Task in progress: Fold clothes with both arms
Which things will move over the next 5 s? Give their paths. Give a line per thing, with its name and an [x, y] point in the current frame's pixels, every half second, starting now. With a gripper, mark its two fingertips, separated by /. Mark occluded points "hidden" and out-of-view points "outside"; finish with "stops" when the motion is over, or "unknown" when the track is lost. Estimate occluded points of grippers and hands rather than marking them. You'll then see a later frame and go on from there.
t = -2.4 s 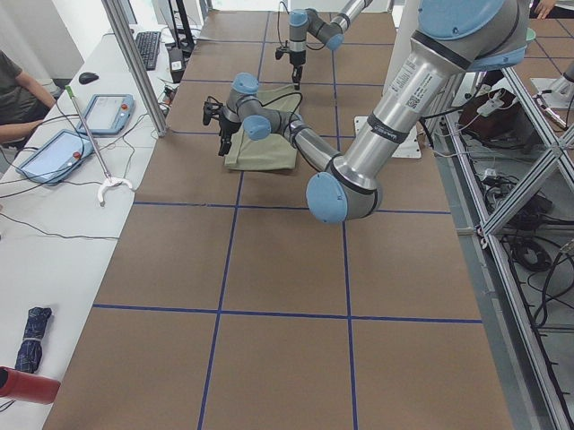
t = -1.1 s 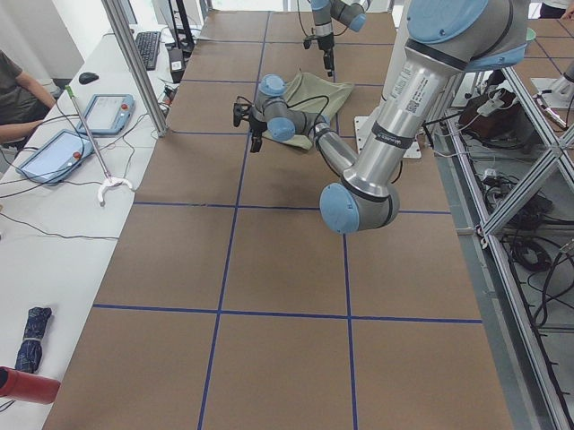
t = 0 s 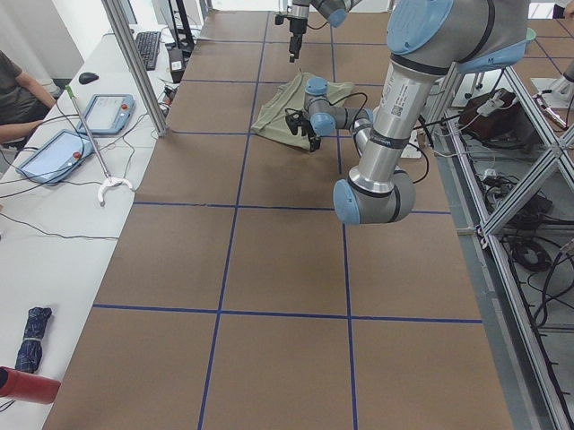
olive green shirt: [300, 109] [300, 109] [296, 113] [291, 120] [286, 126] [275, 128] [263, 130] [259, 131] stops
robot's left gripper: [312, 152]/[304, 137] [311, 152]/[304, 140] [308, 146]/[307, 144] [292, 148]/[291, 147] [254, 154]/[254, 153] [219, 145]/[219, 144] [206, 137]/[206, 136] [194, 139]/[195, 125] [208, 152]/[210, 134] [228, 143]/[230, 124] [234, 145]/[236, 126]
robot's right gripper: [292, 64]/[296, 60] [292, 63]/[295, 60] [291, 62]/[295, 59] [291, 62]/[295, 59] [291, 63]/[295, 59] [291, 63]/[295, 60] [290, 65]/[295, 61] [288, 70]/[292, 65] [288, 81]/[290, 73] [294, 104]/[292, 93] [303, 115]/[300, 103]

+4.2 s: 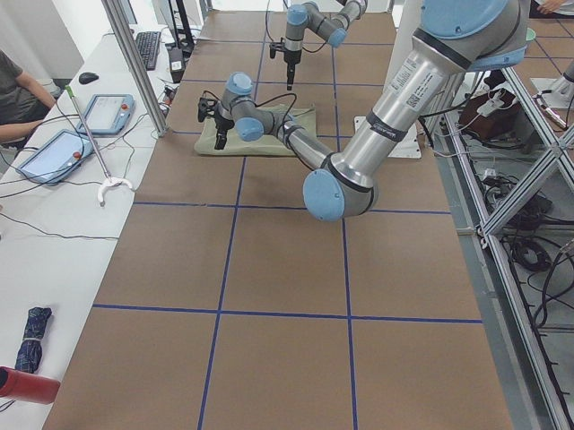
robot's left gripper: [217, 149]/[219, 130] [232, 144]/[233, 125] [235, 145]/[237, 126] [239, 146]/[240, 128] [241, 147]/[242, 128] [242, 146]/[243, 127] [241, 147]/[243, 128] [241, 147]/[243, 129] [241, 147]/[243, 128] [242, 145]/[243, 126] [242, 139]/[244, 120]
robot's right gripper: [289, 91]/[290, 81] [298, 111]/[296, 99] [306, 116]/[302, 104] [307, 115]/[304, 102] [307, 110]/[303, 98] [306, 100]/[302, 88] [292, 107]/[288, 94] [292, 114]/[287, 101] [294, 112]/[290, 99] [291, 106]/[287, 93] [282, 99]/[279, 86]

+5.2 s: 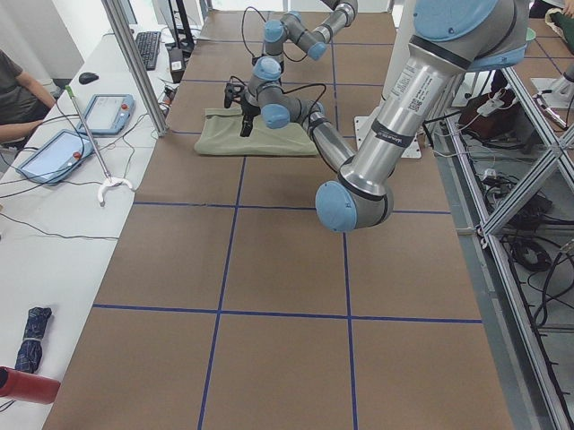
robot's left gripper: [242, 136]/[244, 117] [241, 132]/[243, 113] [241, 131]/[243, 111] [240, 130]/[243, 111] [240, 130]/[243, 111] [239, 129]/[242, 110] [235, 129]/[238, 110] stops
robot's right gripper: [279, 98]/[276, 86] [265, 111]/[262, 98] [261, 114]/[258, 101] [259, 112]/[257, 100] [256, 105]/[253, 93] [251, 101]/[248, 89] [239, 106]/[237, 94] [235, 114]/[232, 101] [234, 116]/[231, 103] [230, 111]/[227, 98] [227, 106]/[224, 92]

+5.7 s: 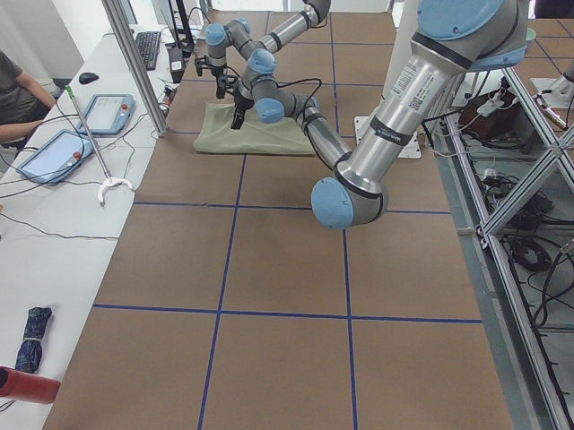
robot's left gripper: [233, 128]/[237, 109] [260, 129]/[260, 109] [304, 139]/[297, 120] [322, 152]/[312, 136] [320, 156]/[310, 141] [318, 156]/[310, 143] [315, 154]/[308, 143] [313, 155]/[307, 145] [314, 154]/[308, 146] [312, 150]/[311, 149] [318, 145]/[317, 144]
robot's right gripper: [223, 99]/[220, 86] [238, 88]/[237, 77] [265, 76]/[265, 66] [276, 76]/[276, 67] [277, 77]/[277, 68] [277, 78]/[278, 69] [277, 78]/[278, 69] [277, 78]/[278, 69] [277, 78]/[278, 69] [278, 79]/[278, 70] [282, 84]/[284, 75]

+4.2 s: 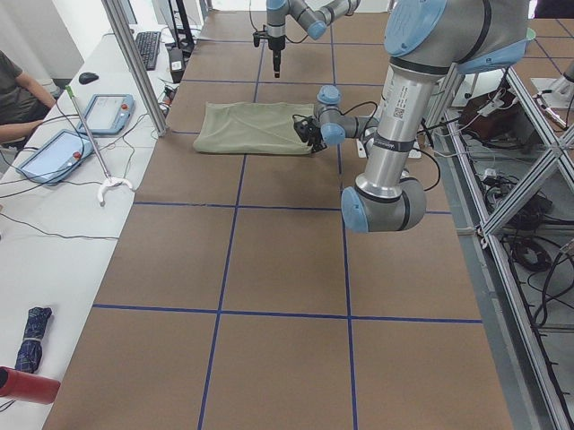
olive green shirt: [257, 129] [261, 129] [264, 130] [266, 130] [267, 130] [267, 130] [267, 130] [267, 130] [267, 130] [269, 130] [272, 130]
robot's left gripper: [313, 153]/[309, 147] [312, 149]/[312, 148] [324, 142]/[323, 141] [327, 139]/[326, 138] [327, 137]/[327, 136] [327, 137]/[327, 136] [328, 137]/[327, 136] [328, 137]/[327, 136] [328, 137]/[327, 136] [328, 135]/[328, 134] [337, 130]/[336, 129]
robot's right gripper: [277, 78]/[278, 69] [279, 80]/[279, 71] [289, 90]/[292, 81] [309, 106]/[315, 97] [316, 113]/[323, 103] [316, 115]/[323, 105] [316, 116]/[322, 105] [317, 116]/[322, 108] [319, 113]/[319, 113] [319, 112]/[319, 111] [328, 103]/[328, 102]

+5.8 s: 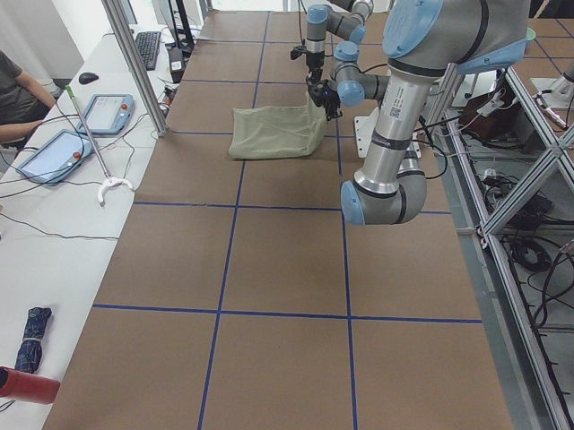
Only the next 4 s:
olive green shirt: [280, 130] [272, 131] [264, 133] stops
robot's left gripper: [327, 121]/[326, 120] [290, 124]/[289, 123] [264, 126]/[264, 125] [245, 132]/[245, 130] [231, 141]/[227, 130] [221, 154]/[219, 137] [196, 180]/[201, 161] [165, 231]/[182, 211] [174, 285]/[198, 263]
robot's right gripper: [313, 96]/[314, 95] [282, 96]/[283, 96] [259, 101]/[259, 101] [249, 104]/[250, 104] [237, 108]/[245, 104] [236, 104]/[247, 98] [235, 75]/[242, 67] [246, 34]/[247, 26] [267, 12]/[264, 4]

